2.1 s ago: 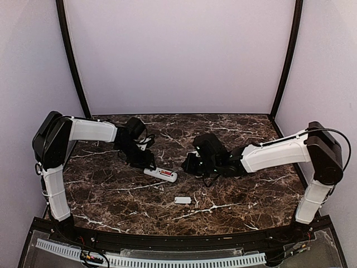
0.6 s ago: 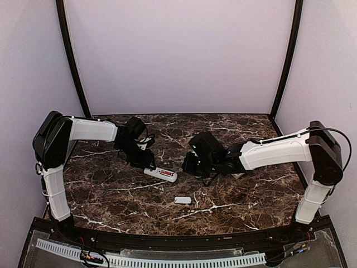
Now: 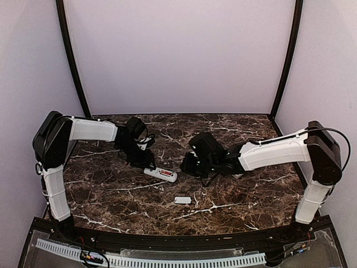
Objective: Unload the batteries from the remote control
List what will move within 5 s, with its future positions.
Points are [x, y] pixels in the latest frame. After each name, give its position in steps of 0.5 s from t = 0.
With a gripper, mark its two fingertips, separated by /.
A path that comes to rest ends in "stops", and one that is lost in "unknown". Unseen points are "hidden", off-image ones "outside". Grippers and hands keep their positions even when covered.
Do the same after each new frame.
thin clear-handled screwdriver: [185, 168] [185, 169] [185, 169] [186, 169] [188, 169] [189, 169] [186, 165] [183, 161] [182, 158] [181, 159] [180, 163]
robot's right gripper: [181, 166]/[183, 167] [182, 167]/[184, 167] [182, 165]/[184, 166] [184, 166]/[186, 167] [186, 166]/[187, 167] [186, 167]/[188, 168] [186, 166]/[187, 167] [183, 157]/[184, 158] [182, 153]/[184, 154] [182, 158]/[184, 159] [180, 162]/[182, 162]

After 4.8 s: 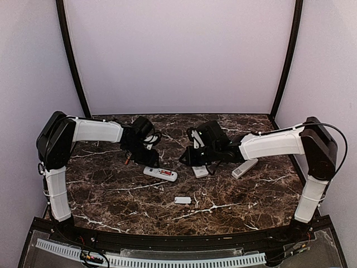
red battery: [166, 173] [166, 173] [166, 173] [166, 178] [170, 193] [174, 199] stops
thin clear-handled screwdriver: [181, 162] [178, 164] [176, 164] [177, 165] [178, 165] [180, 158] [195, 155] [202, 175] [210, 189] [216, 189] [219, 185]
robot's left gripper: [149, 166]/[158, 168] [149, 166]/[158, 168] [149, 166]/[158, 168] [149, 166]/[158, 168] [149, 166]/[158, 168] [146, 166]/[157, 169] [121, 130]/[134, 130] [96, 123]/[109, 120] [81, 115]/[94, 113] [74, 109]/[88, 107] [74, 109]/[87, 106]
robot's right gripper: [181, 160]/[182, 160] [179, 162]/[181, 162] [175, 161]/[176, 162] [176, 166]/[177, 166] [176, 166]/[177, 167] [180, 157]/[181, 158] [197, 154]/[199, 154] [208, 185]/[209, 185] [211, 186]/[216, 189] [209, 181]/[223, 188] [211, 179]/[230, 183]

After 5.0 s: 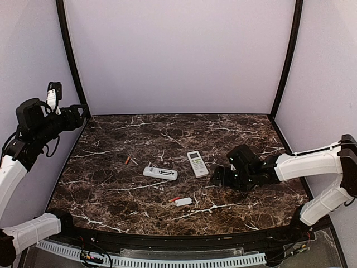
thin clear-handled screwdriver: [219, 185] [212, 184] [207, 182] [203, 182] stops
white remote with display: [197, 164] [197, 164] [197, 164] [197, 164] [197, 164] [197, 164] [197, 164] [197, 164] [198, 160] [185, 155] [170, 162]
robot's left gripper: [74, 109]/[87, 106] [76, 110]/[89, 107] [76, 110]/[89, 108] [77, 110]/[90, 108] [79, 112]/[92, 109] [81, 113]/[94, 111] [81, 113]/[94, 111] [81, 114]/[94, 111] [81, 114]/[94, 111] [114, 122]/[123, 125] [145, 145]/[149, 161]
robot's right gripper: [211, 179]/[230, 183] [210, 185]/[231, 180] [210, 180]/[232, 173] [204, 170]/[225, 165] [202, 163]/[221, 162] [192, 170]/[209, 166] [193, 173]/[207, 169] [194, 174]/[206, 171] [196, 173]/[208, 171] [188, 160]/[197, 160] [177, 172]/[183, 170]

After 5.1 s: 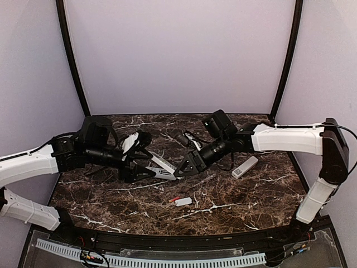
white remote with display: [166, 165] [165, 173] [164, 180] [166, 185] [164, 181] [160, 168] [156, 158] stops
robot's left gripper: [152, 156]/[155, 174] [160, 168]/[162, 188] [159, 167]/[161, 184] [161, 178]/[162, 189] [161, 186]/[161, 191] [157, 175]/[158, 179] [156, 153]/[157, 155] [157, 157]/[157, 158] stops
robot's right gripper: [175, 175]/[180, 174] [175, 183]/[179, 182] [174, 186]/[177, 185] [174, 190]/[178, 188] [174, 188]/[178, 186] [177, 163]/[186, 161] [181, 147]/[189, 144] [167, 145]/[172, 141] [166, 145]/[167, 144] [167, 145]/[168, 144] [166, 148]/[169, 145]

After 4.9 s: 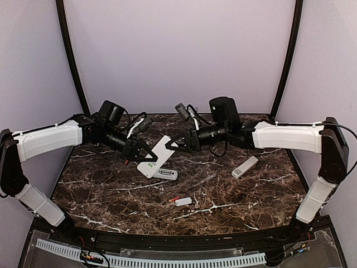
white remote with display: [157, 157] [157, 157] [157, 156] [158, 156] [160, 156] [161, 156] [160, 158] [160, 160] [161, 153] [163, 127] [161, 122]
robot's left gripper: [157, 158]/[156, 159] [157, 158]/[156, 159] [157, 158]/[156, 159] [157, 158]/[156, 159] [159, 157]/[159, 158] [160, 157]/[160, 158] [157, 159]/[157, 160] [158, 161]/[158, 162] [154, 147]/[157, 153] [149, 128]/[152, 130] [152, 124]/[151, 124]
robot's right gripper: [166, 147]/[169, 144] [164, 150]/[166, 148] [164, 147]/[166, 145] [166, 146]/[166, 145] [170, 145]/[170, 145] [176, 142]/[177, 142] [178, 139]/[181, 137] [165, 152]/[166, 151] [171, 148]/[172, 148] [172, 121]/[173, 121] [171, 117]/[171, 116]

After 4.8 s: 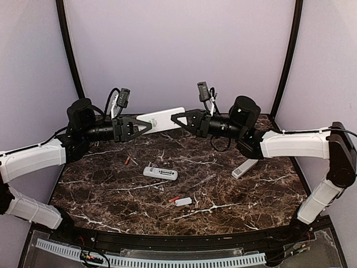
white remote with display: [162, 121] [159, 125] [157, 133] [155, 144] [155, 145] [155, 145] [155, 146] [155, 146] [155, 146] [155, 145] [153, 144]
robot's left gripper: [151, 125]/[151, 126] [152, 124]/[152, 124] [147, 130]/[147, 130] [148, 145]/[148, 145] stops
robot's right gripper: [172, 118]/[172, 117] [171, 117]/[171, 117] [176, 127]/[180, 125] [171, 144]/[176, 142] [167, 148]/[172, 146] [168, 148]/[170, 147] [168, 149]/[171, 148] [171, 149]/[174, 148] [174, 149]/[175, 148] [179, 147]/[179, 147] [178, 148]/[184, 149]

